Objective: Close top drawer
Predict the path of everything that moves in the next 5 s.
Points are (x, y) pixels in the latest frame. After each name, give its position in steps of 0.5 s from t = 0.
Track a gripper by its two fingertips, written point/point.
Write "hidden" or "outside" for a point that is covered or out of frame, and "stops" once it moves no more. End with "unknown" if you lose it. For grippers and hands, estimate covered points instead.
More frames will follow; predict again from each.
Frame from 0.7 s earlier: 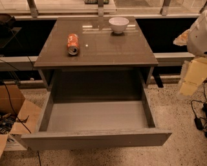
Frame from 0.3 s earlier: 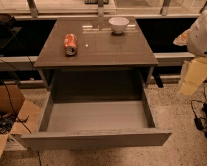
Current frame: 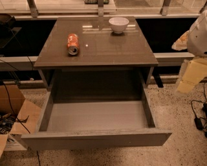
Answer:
gray top drawer: (97, 110) (97, 110) (97, 110) (97, 110) (97, 110) (97, 110) (97, 110) (97, 109) (97, 105) (97, 102) (97, 100)
yellow-fingered robot gripper: (172, 47)/(178, 94) (174, 74)/(176, 94) (174, 91)/(175, 100) (173, 102)/(174, 109) (172, 114)/(173, 118) (161, 125)/(162, 129) (149, 135)/(151, 140) (141, 142)/(143, 147) (140, 139)/(142, 144) (139, 134)/(140, 139) (136, 129)/(137, 133)

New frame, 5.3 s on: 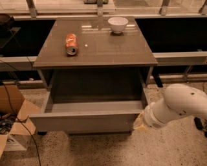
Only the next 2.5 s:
gray top drawer: (96, 97) (96, 94) (97, 89) (96, 83) (97, 79) (97, 77)
yellow-fingered robot gripper: (134, 125)/(135, 128) (132, 116)/(132, 128) (133, 106)/(131, 133) (133, 97)/(130, 130) (131, 91)/(128, 123) (131, 87)/(127, 118)

